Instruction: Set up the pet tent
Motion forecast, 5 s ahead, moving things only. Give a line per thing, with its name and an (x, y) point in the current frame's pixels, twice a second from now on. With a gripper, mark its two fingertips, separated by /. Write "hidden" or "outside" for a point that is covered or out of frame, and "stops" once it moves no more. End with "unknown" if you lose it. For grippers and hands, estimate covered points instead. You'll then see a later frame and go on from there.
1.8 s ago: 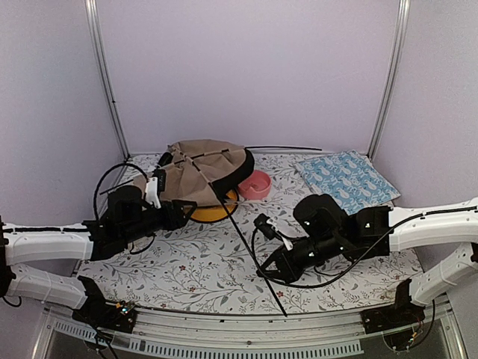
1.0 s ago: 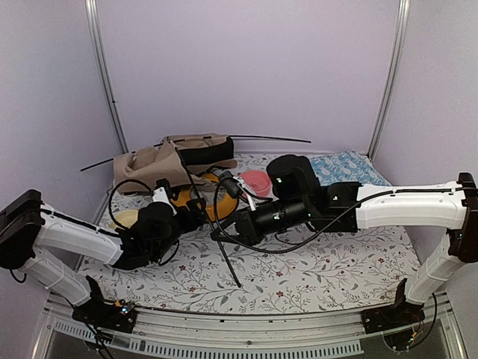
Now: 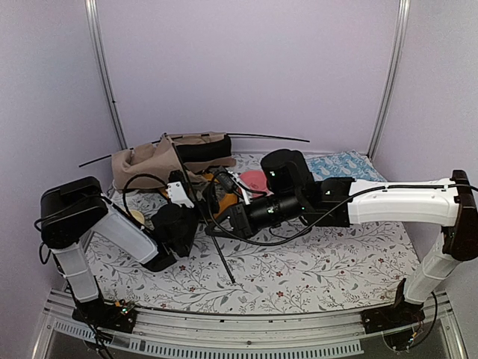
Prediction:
beige pet tent with black poles: (172, 161) (171, 161) (170, 161) (169, 161) (167, 162) (165, 164) (182, 156) (197, 157) (208, 161) (211, 163) (211, 164)
robot's left gripper: (188, 187)/(213, 183) (190, 184)/(212, 181) (188, 178)/(206, 173) (190, 180)/(198, 177) (187, 189)/(189, 188) (188, 199)/(189, 199) (189, 209)/(190, 209) (204, 232)/(205, 233) (208, 242)/(209, 243) (208, 244)/(209, 245) (210, 247)/(211, 248)
robot's right gripper: (207, 230)/(208, 230) (207, 230)/(207, 230) (207, 230)/(207, 230) (207, 230)/(207, 230) (206, 231)/(207, 231) (199, 230)/(199, 230) (181, 213)/(181, 212) (177, 207)/(177, 207) (177, 188)/(177, 188) stops

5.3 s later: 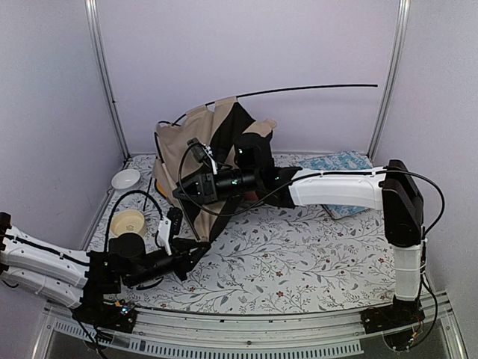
beige pet tent with black poles: (212, 165) (212, 167) (213, 168) (212, 168) (211, 167) (211, 169) (211, 173) (223, 219) (225, 219) (229, 220) (231, 220)
robot's left gripper: (210, 249)/(211, 250) (208, 252)/(209, 252) (207, 255)/(208, 256) (206, 254)/(207, 255) (208, 253)/(209, 254) (206, 255)/(207, 255) (201, 260)/(202, 261) (203, 286)/(204, 286) (209, 290)/(209, 291) (221, 290)/(222, 291) (225, 292)/(225, 293)
robot's right gripper: (176, 190)/(177, 190) (177, 192)/(177, 191) (178, 194)/(178, 194) (175, 194)/(176, 194) (173, 194)/(174, 194) (171, 196)/(171, 196) (174, 202)/(175, 202) (197, 169)/(200, 169) (211, 232)/(220, 229) (189, 346)/(204, 333) outside

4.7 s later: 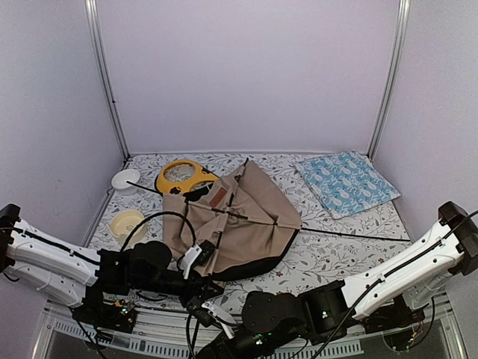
beige pet tent with black poles: (230, 220) (232, 219) (233, 212) (236, 198) (235, 189) (235, 189) (235, 188) (233, 194) (231, 203) (230, 206) (227, 207)
robot's left gripper: (222, 291)/(223, 292) (225, 293)/(225, 294) (226, 296)/(226, 297) (229, 297)/(229, 298) (230, 289)/(230, 290) (233, 297)/(234, 298) (229, 293)/(230, 294) (218, 294)/(219, 295) (223, 302)/(224, 303) (223, 308)/(224, 309) (222, 311)/(222, 311)
robot's right gripper: outside outside outside (207, 287)/(208, 287) (222, 259)/(223, 258) (223, 236)/(224, 236) (221, 231)/(222, 231) (228, 248)/(229, 247) (230, 256)/(230, 255) (228, 262)/(229, 262) (225, 274)/(234, 268)

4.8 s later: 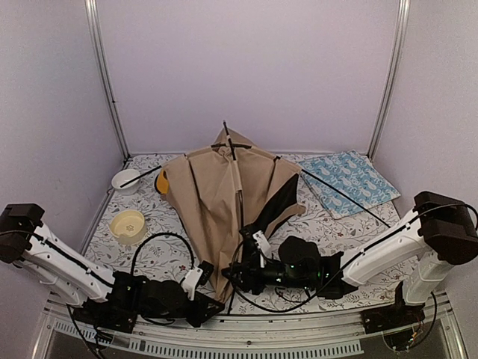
beige pet tent with black poles: (227, 206) (226, 209) (224, 211) (221, 212) (218, 211) (213, 210) stops
robot's left gripper: (222, 310)/(223, 310) (220, 314)/(221, 315) (218, 316)/(219, 317) (219, 318)/(220, 318) (220, 318)/(221, 319) (223, 317)/(223, 318) (226, 316)/(227, 317) (230, 316)/(230, 317) stops
robot's right gripper: (224, 270)/(232, 264) (225, 280)/(234, 276) (225, 287)/(232, 284) (231, 295)/(232, 295) (235, 294)/(235, 294) (219, 299)/(220, 298) (222, 283)/(223, 283) (226, 275)/(226, 274) stops

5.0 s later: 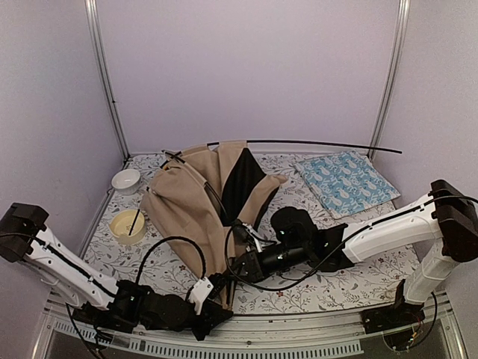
beige pet tent with black poles: (210, 209) (208, 209) (207, 210) (208, 211) (208, 212) (208, 212) (208, 212) (208, 212) (207, 212) (205, 212) (214, 200)
robot's left gripper: (231, 316)/(232, 317) (224, 315)/(225, 316) (222, 318)/(223, 319) (225, 319)/(226, 320) (226, 320)/(227, 321) (228, 321)/(229, 322) (228, 321)/(228, 322) (225, 320)/(226, 321) (222, 319)/(222, 320) (218, 320)/(219, 321) (216, 319)/(217, 321)
robot's right gripper: (225, 272)/(225, 272) (218, 272)/(219, 272) (215, 278)/(216, 277) (218, 277)/(219, 277) (221, 276)/(221, 276) (222, 276)/(222, 276) (221, 276)/(221, 276) (219, 276)/(219, 276) (216, 275)/(217, 275) (212, 280)/(213, 279) (210, 280)/(211, 279)

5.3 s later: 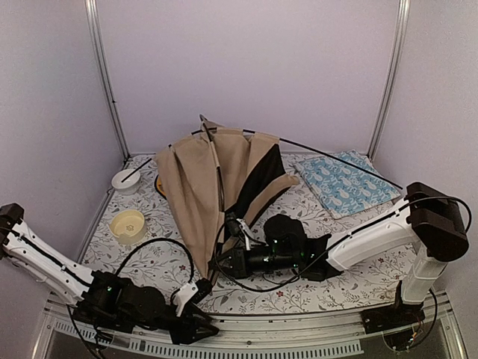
beige pet tent with black poles: (220, 191) (222, 192) (220, 178) (220, 172) (220, 169) (219, 169) (219, 169) (219, 169) (219, 171) (218, 173) (218, 176)
robot's left gripper: (212, 321)/(218, 332) (195, 301)/(202, 308) (189, 285)/(202, 294) (187, 263)/(197, 270) (183, 258)/(191, 263) (184, 258)/(191, 262) (188, 259)/(194, 264) (192, 260)/(192, 261) (196, 264)/(196, 264) (198, 269)/(198, 269) (202, 275)/(202, 275)
robot's right gripper: (210, 266)/(210, 265) (215, 264)/(215, 264) (201, 242)/(202, 242) (194, 232)/(195, 232) (191, 227)/(192, 228) (191, 228)/(192, 228) (191, 228)/(192, 229) (191, 228)/(192, 228) (197, 227)/(197, 227) (200, 230)/(201, 230) (201, 234)/(202, 234)

